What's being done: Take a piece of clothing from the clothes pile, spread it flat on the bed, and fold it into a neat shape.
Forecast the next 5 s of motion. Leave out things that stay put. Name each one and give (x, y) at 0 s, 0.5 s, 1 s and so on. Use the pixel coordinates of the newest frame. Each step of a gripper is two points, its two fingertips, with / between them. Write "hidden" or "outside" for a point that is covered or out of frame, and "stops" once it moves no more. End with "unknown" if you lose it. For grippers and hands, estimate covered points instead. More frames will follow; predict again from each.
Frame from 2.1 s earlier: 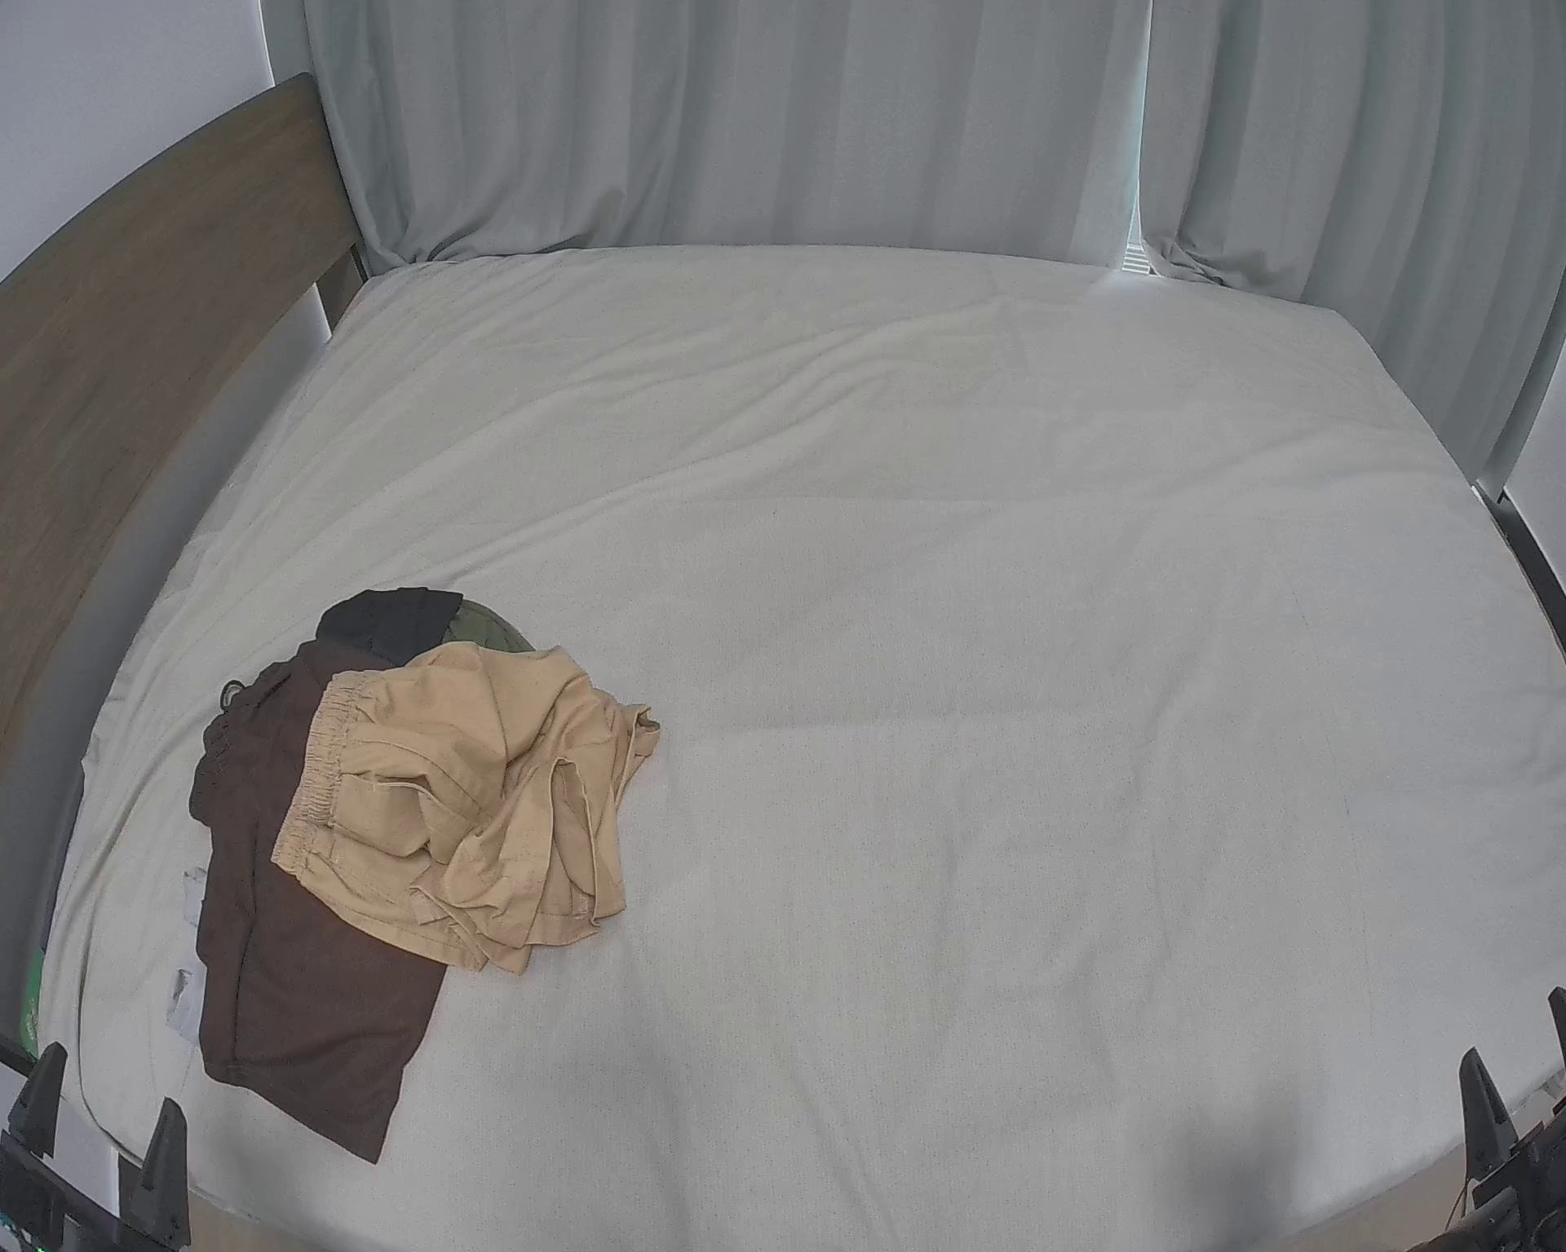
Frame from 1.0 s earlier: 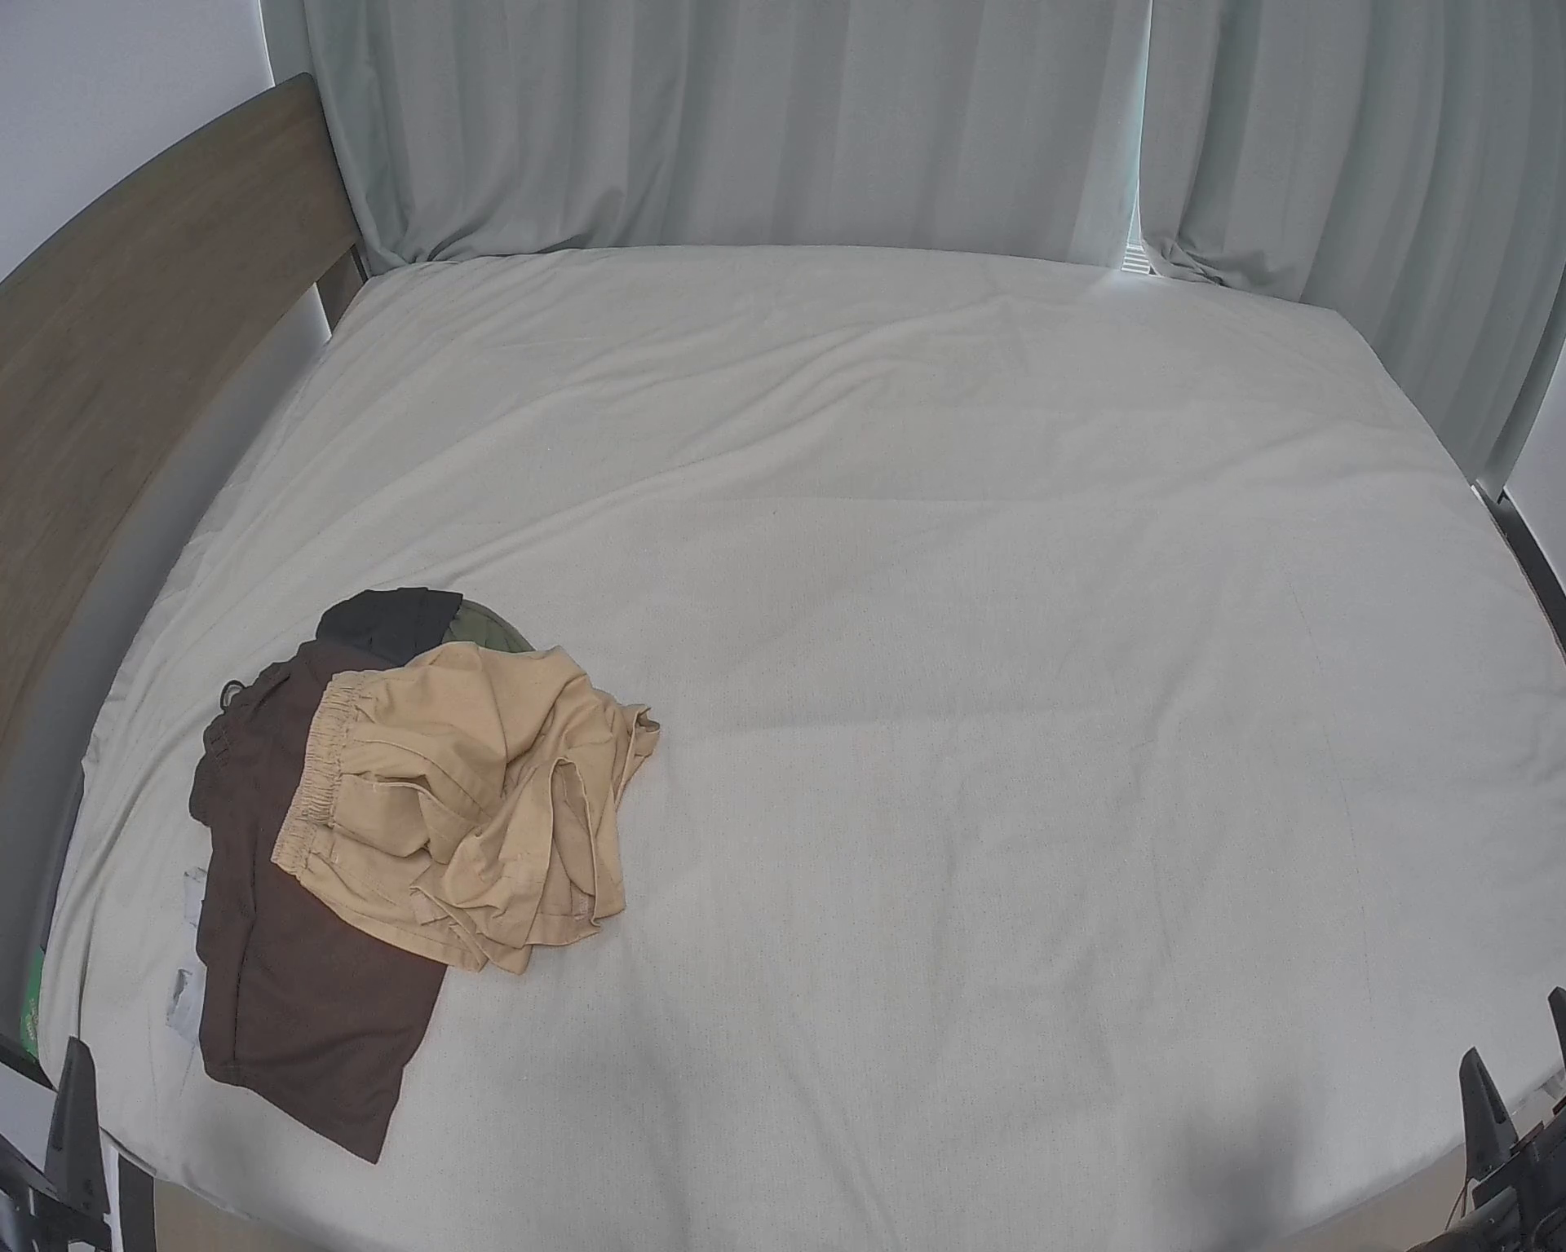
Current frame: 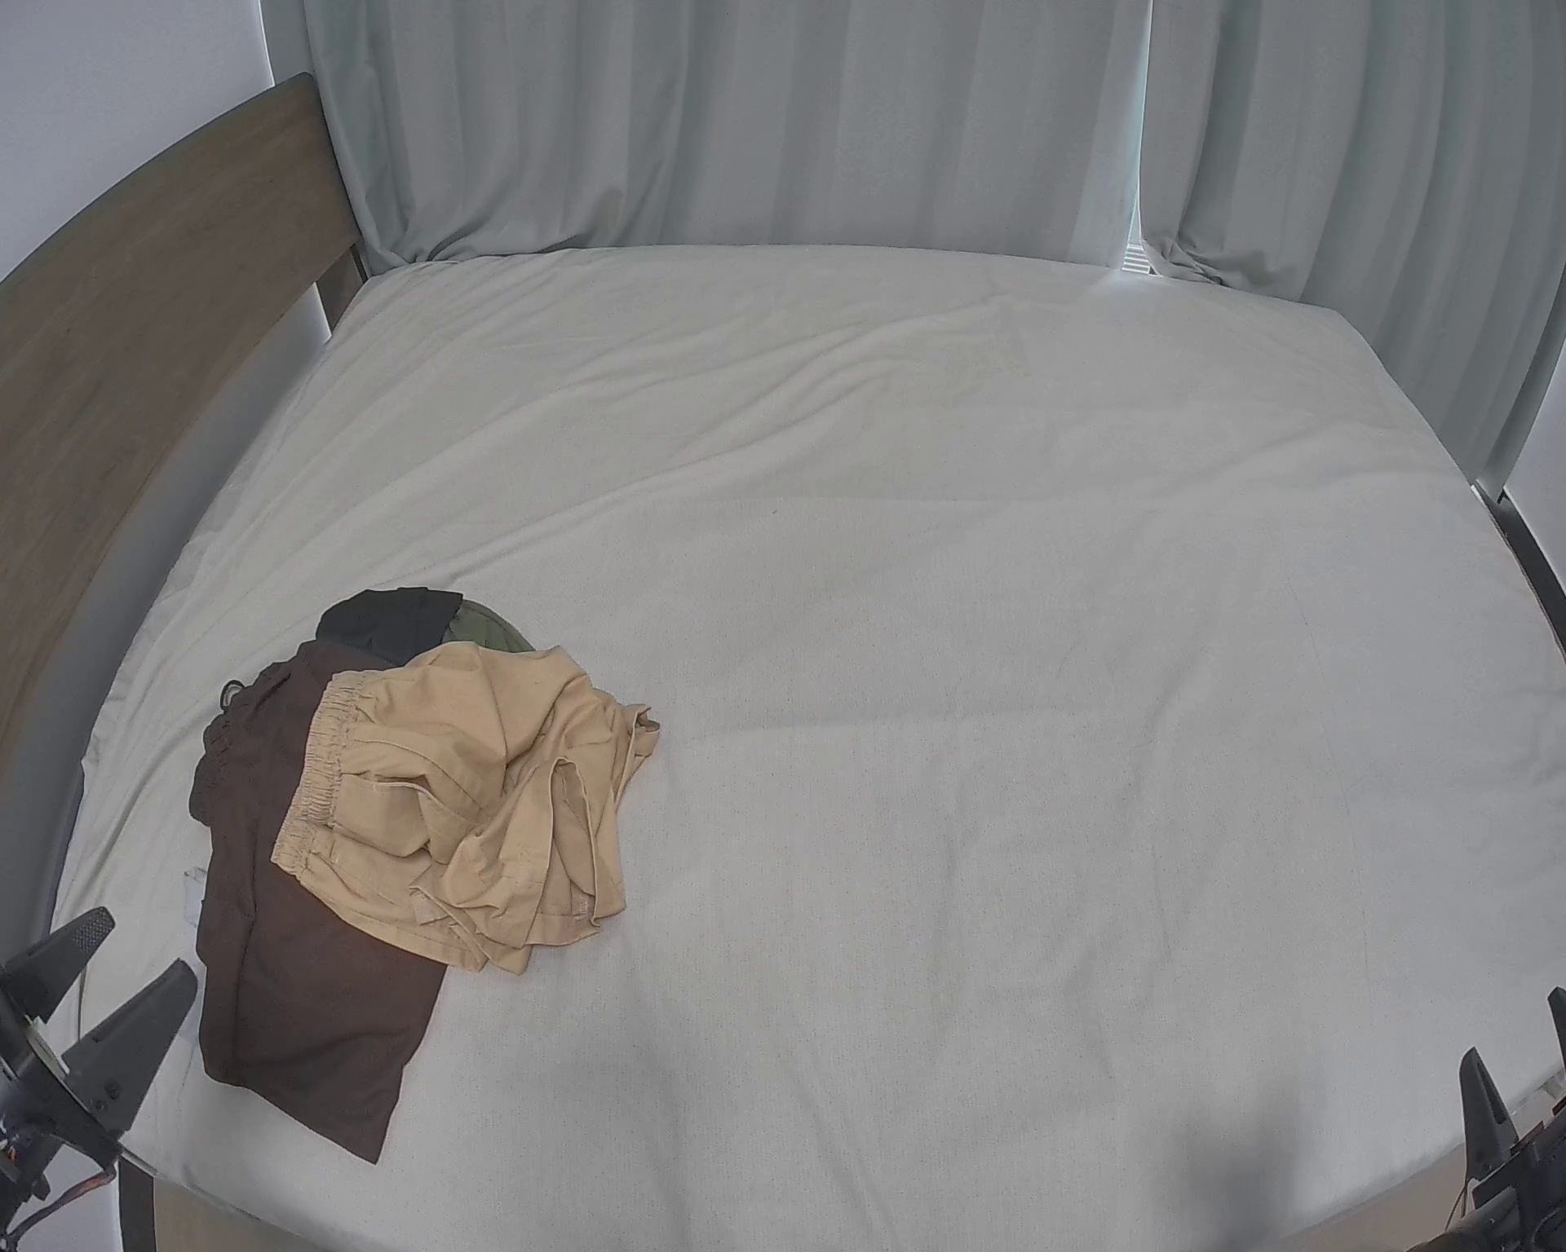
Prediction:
robot's left gripper: (110, 918)/(186, 973) (195, 854)/(273, 887) (219, 801)/(283, 806) (241, 765)/(309, 757) (251, 744)/(318, 740) (273, 747)/(334, 745) (297, 753)/(354, 753) (332, 750)/(390, 755) (361, 756)/(420, 766) (378, 763)/(437, 776) (407, 776)/(411, 777)

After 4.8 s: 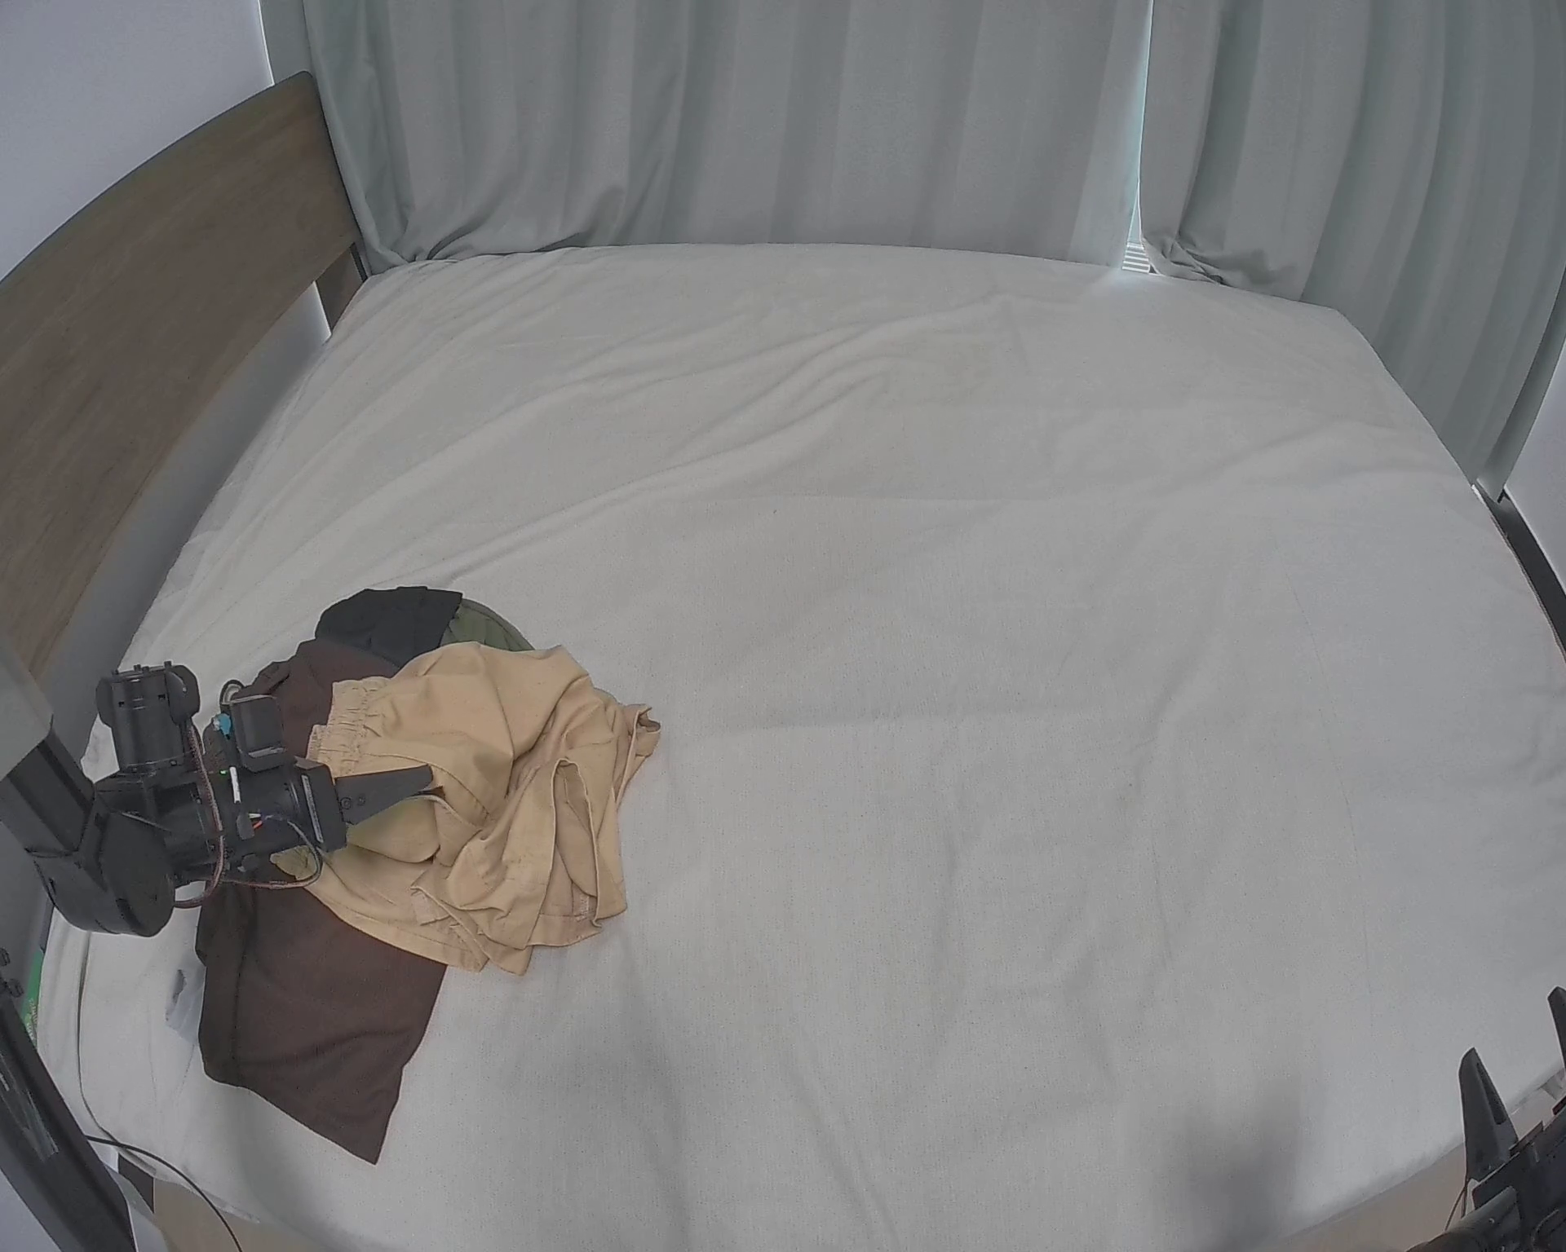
tan drawstring shorts: (467, 805) (472, 804) (477, 803) (481, 802) (487, 805) (504, 805) (543, 809) (630, 816) (732, 831) (825, 875) (952, 880)
robot's left gripper: (388, 769)/(429, 778) (417, 771)/(420, 772) (417, 758)/(420, 758) (414, 732)/(417, 732) (445, 716)/(448, 715) (478, 641)/(481, 638) (557, 593)/(560, 588) (675, 568)/(680, 562) (859, 574)/(865, 567) (1026, 637)/(1033, 631) (1192, 607)/(1200, 602)

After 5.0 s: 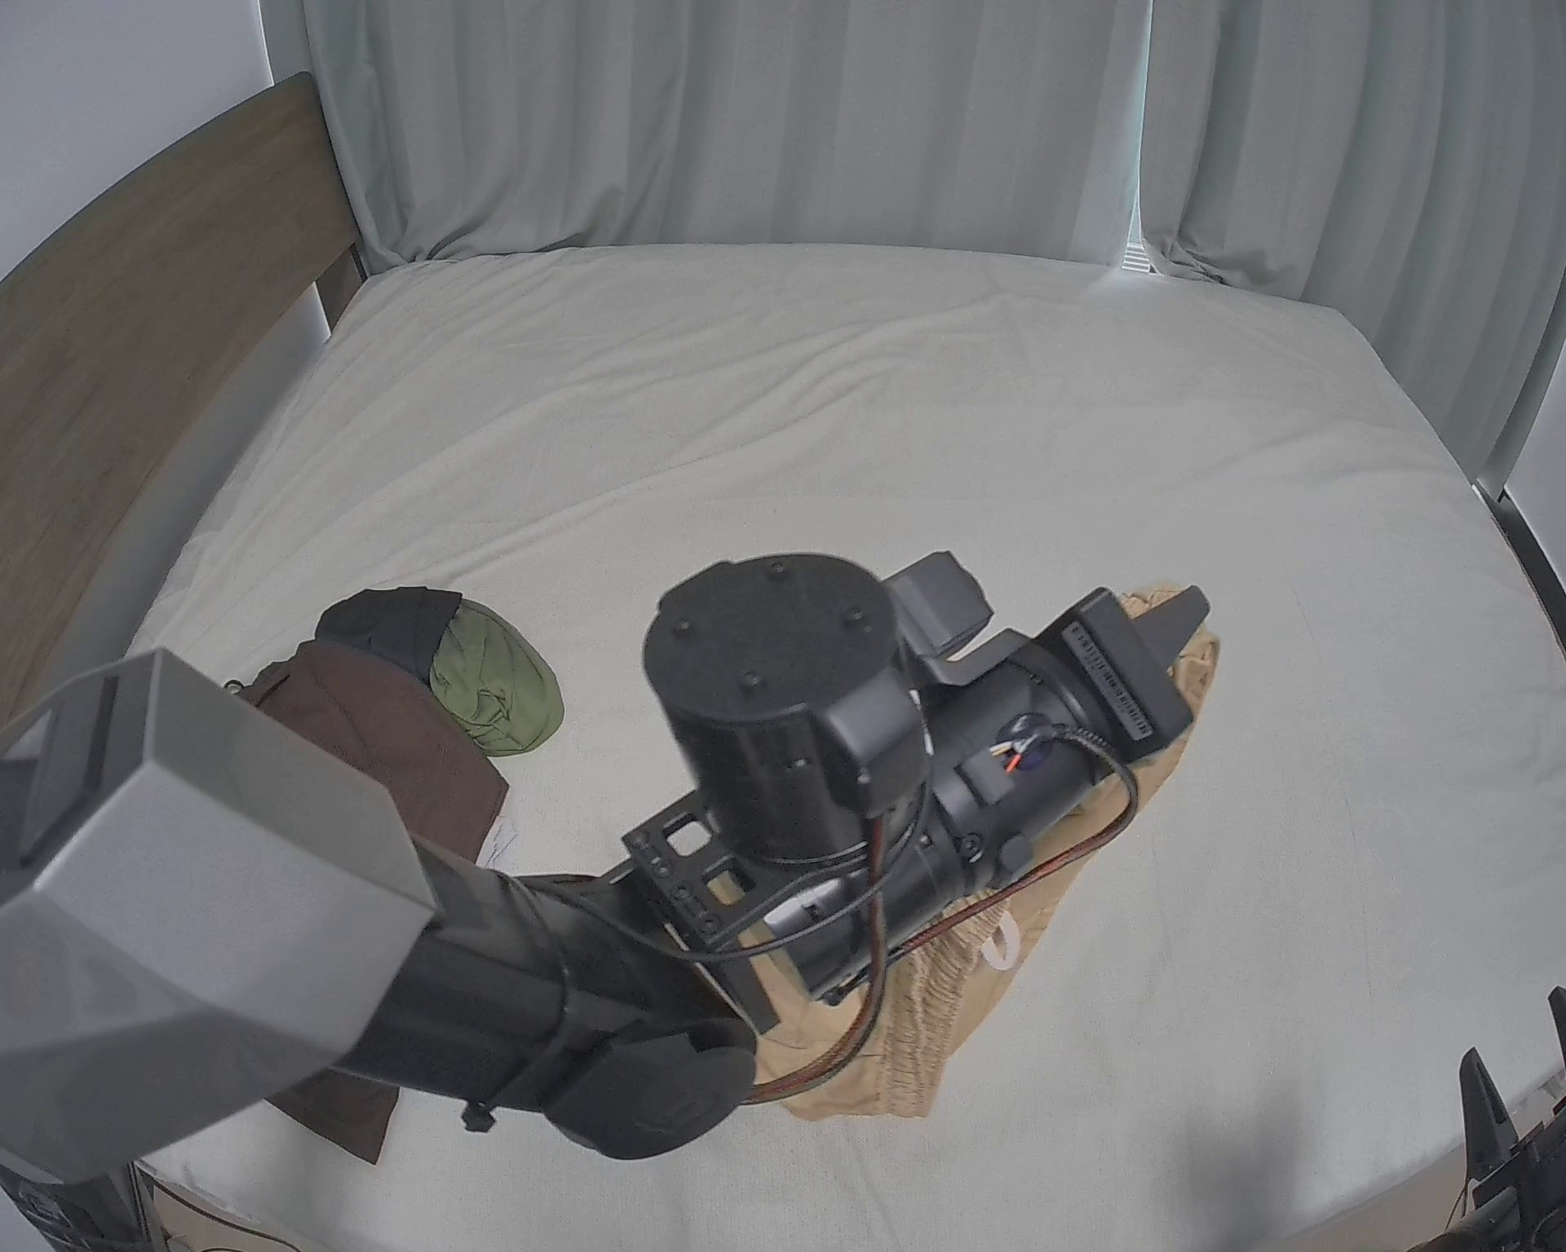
tan drawstring shorts: (952, 880) (1113, 831) (1072, 812) (935, 844) (900, 866) (877, 877) (871, 887) stops
robot's left gripper: (1192, 607)/(1200, 602) (1352, 419)/(1360, 411) (1167, 462)/(1173, 453) (854, 527)/(858, 520) (709, 646)/(713, 641) (638, 643)/(641, 639) (634, 700)/(639, 698) (626, 717)/(630, 715) stops
robot's right gripper: (1472, 1050)/(1554, 991) (1472, 1050)/(1554, 991) (1472, 1050)/(1554, 991) (1472, 1050)/(1554, 991) (1472, 1050)/(1555, 991) (1472, 1050)/(1555, 991) (1472, 1050)/(1554, 991) (1472, 1051)/(1555, 991) (1496, 1029)/outside (1558, 923)/outside (1479, 816)/(1527, 743)

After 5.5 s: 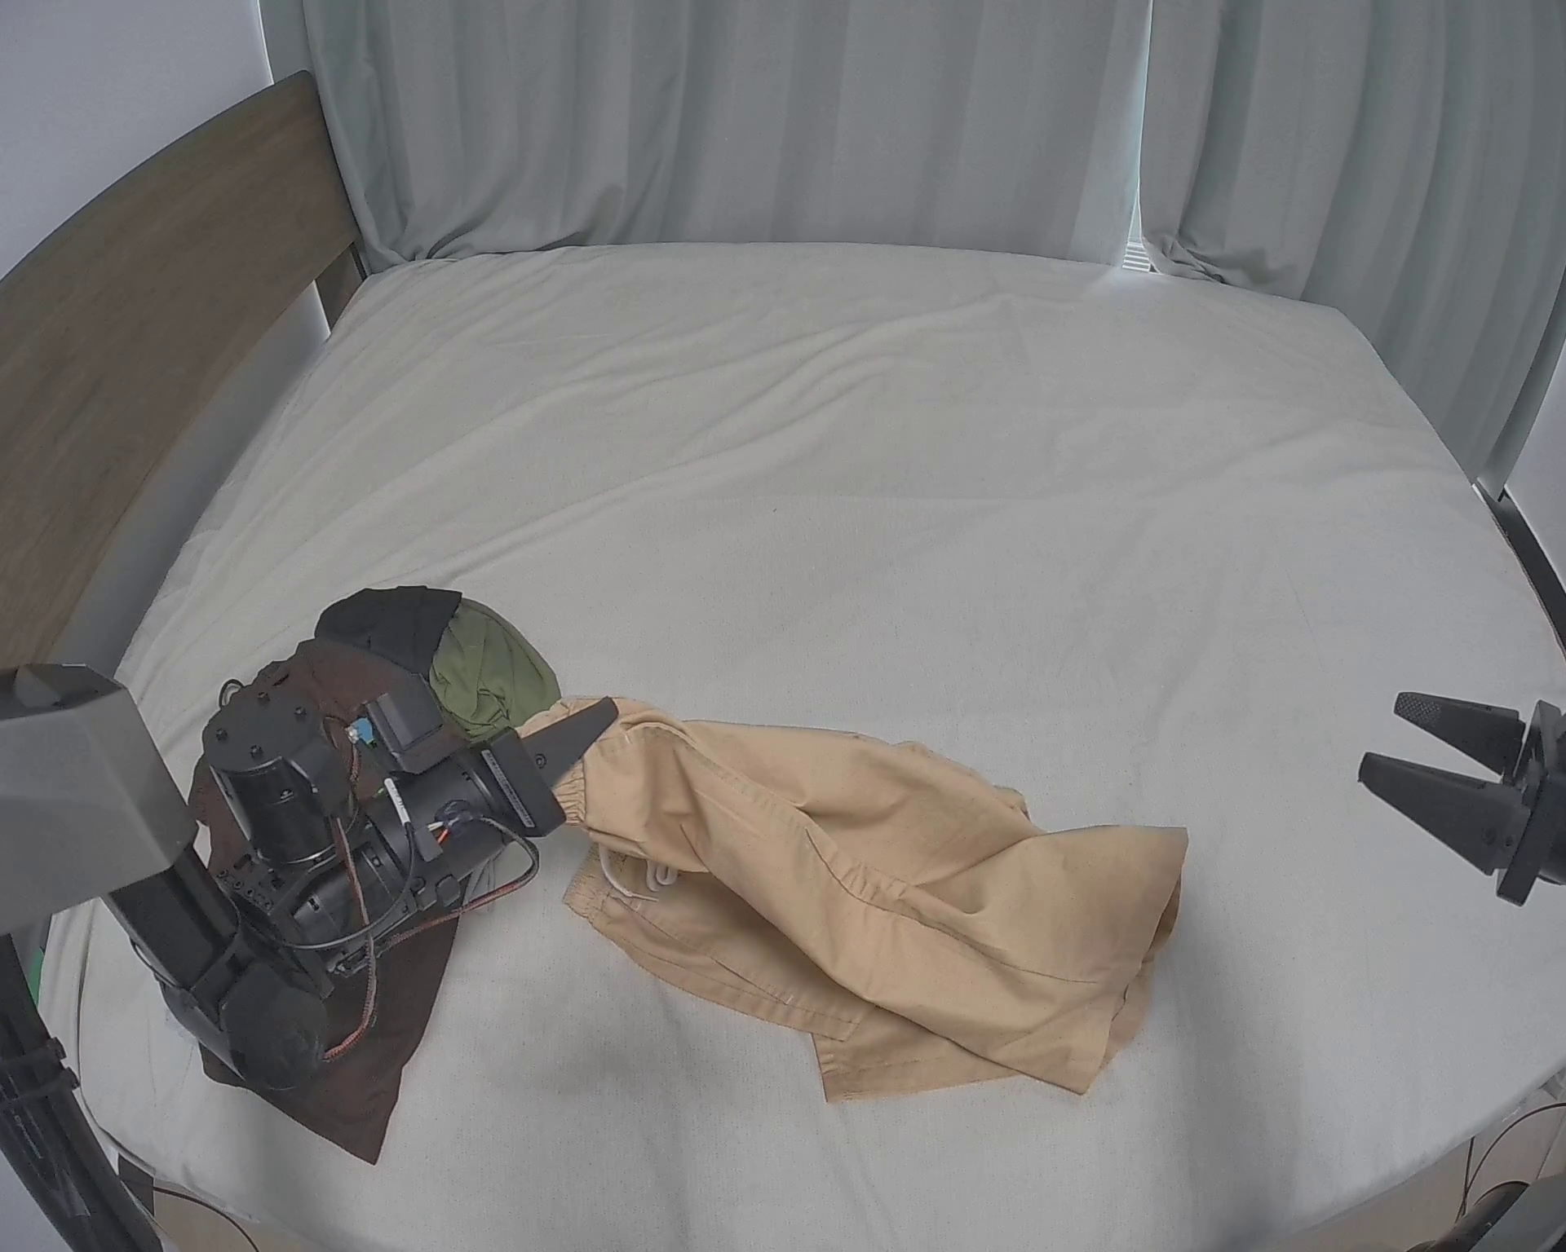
robot's left gripper: (605, 714)/(610, 713) (578, 747)/(583, 746) (584, 749)/(589, 748) (587, 756)/(592, 755) stops
robot's right gripper: (1367, 758)/(1401, 697) (1302, 822)/(1331, 761) (1232, 915)/(1271, 860) (1185, 938)/(1232, 890) (1157, 949)/(1208, 907) (1125, 975)/(1179, 936) (1105, 973)/(1160, 938) (1079, 983)/(1134, 948) (1045, 1030)/(1100, 996) (1050, 1009)/(1077, 991) (1106, 927)/(1108, 926)

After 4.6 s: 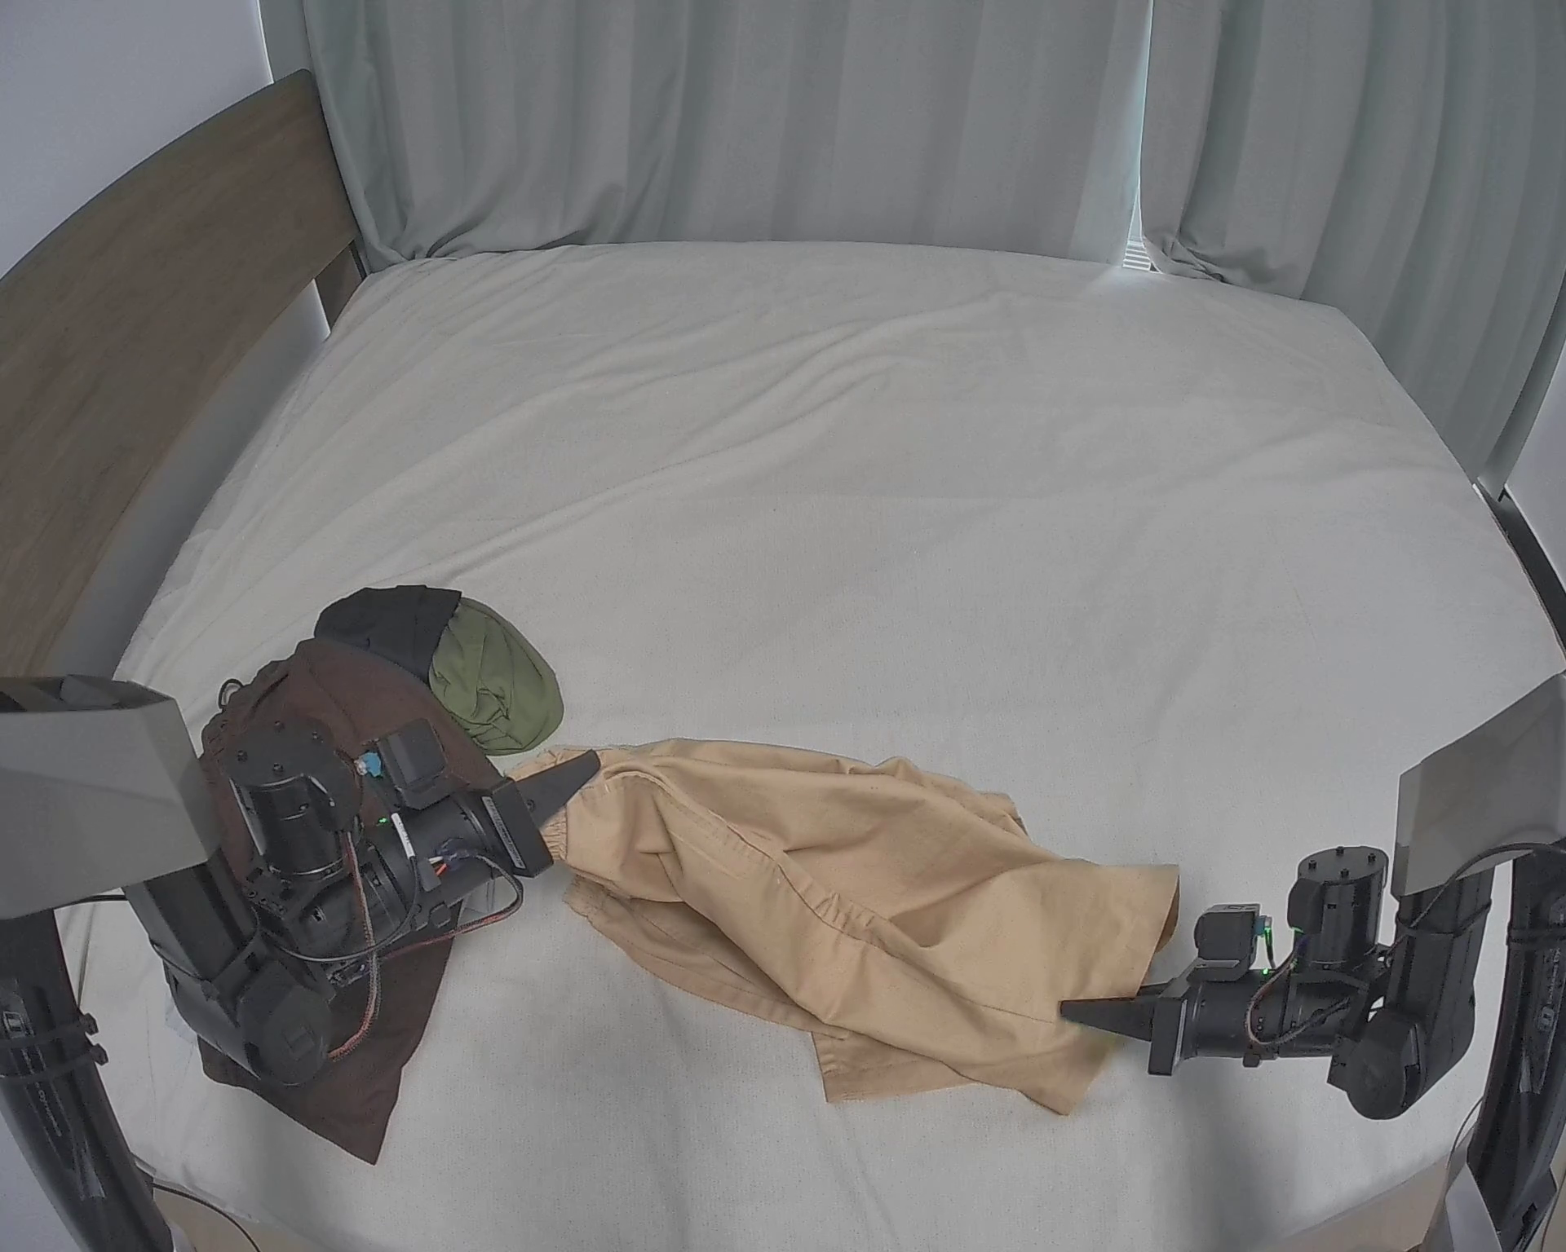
tan drawstring shorts: (859, 907) (866, 902) (888, 893) (886, 895) (884, 897) (882, 897) (881, 896) (867, 883) (831, 855) (795, 826) (784, 804)
robot's left gripper: (590, 764)/(595, 764) (592, 765)/(597, 765) (594, 771)/(598, 770) (594, 775)/(599, 775) (595, 776)/(600, 775) (595, 776)/(600, 775) (595, 774)/(600, 774) (574, 726)/(579, 725) (521, 608)/(525, 606) (504, 579)/(508, 577) (492, 560)/(496, 558)
robot's right gripper: (1064, 1004)/(1072, 998) (1113, 893)/(1115, 892) (1176, 752)/(1178, 753) (1172, 777)/(1174, 778) (1121, 818)/(1158, 830) (1104, 819)/(1141, 828) (1124, 820)/(1127, 820) (1126, 814)/(1128, 814) (1137, 776)/(1139, 776) (1132, 758)/(1134, 758) (1149, 713)/(1150, 712)

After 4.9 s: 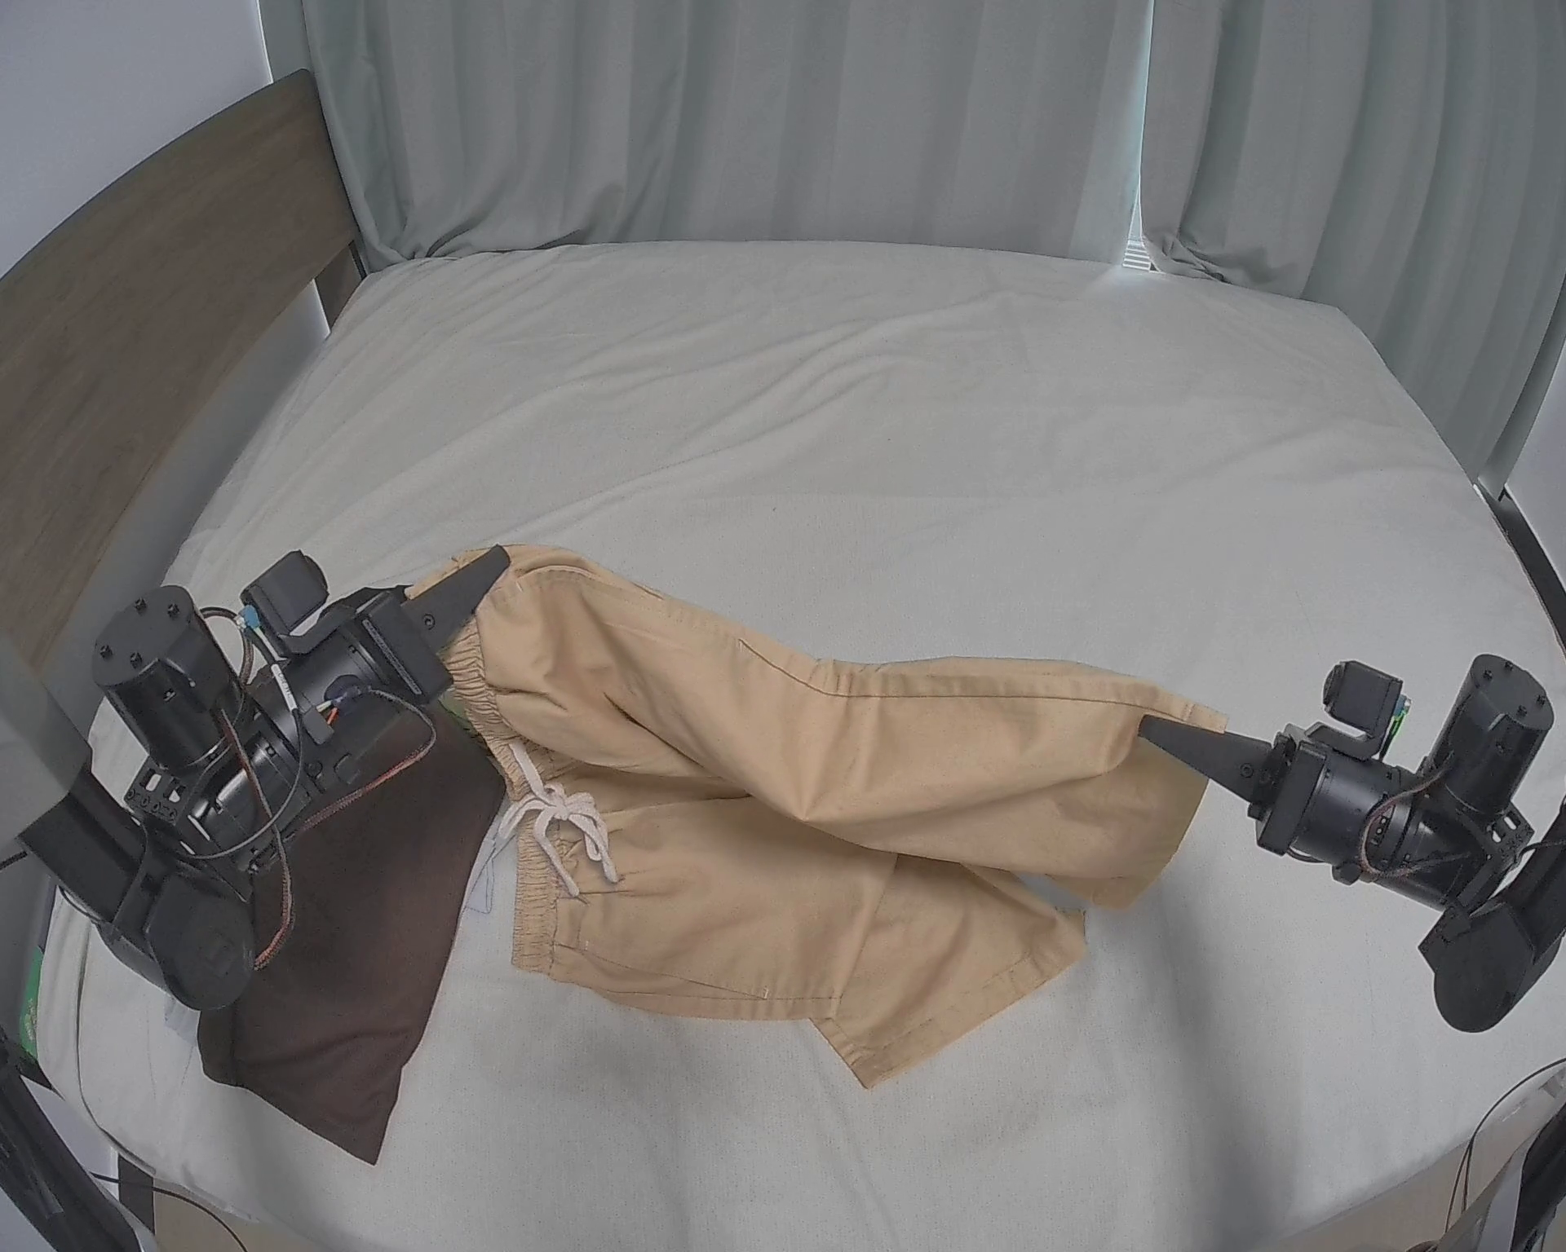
tan drawstring shorts: (783, 807) (786, 790) (792, 774) (795, 764) (801, 759) (789, 759) (773, 761) (756, 763) (719, 798) (712, 814) (712, 823)
robot's left gripper: (498, 563)/(502, 561) (478, 554)/(482, 552) (464, 548)/(468, 546) (457, 548)/(461, 545) (469, 568)/(473, 567) (466, 557)/(470, 556) (455, 543)/(458, 541) (441, 541)/(445, 539) (450, 548)/(454, 546) (463, 577)/(467, 575) (477, 612)/(481, 610)
robot's right gripper: (1145, 721)/(1147, 720) (1165, 682)/(1166, 681) (1190, 638)/(1191, 637) (1196, 616)/(1197, 616) (1212, 583)/(1213, 583) (1214, 580)/(1215, 580) (1202, 568)/(1204, 569) (1202, 541)/(1203, 542) (1180, 575)/(1182, 576) (1092, 672)/(1112, 675) (993, 694)/(1039, 697)

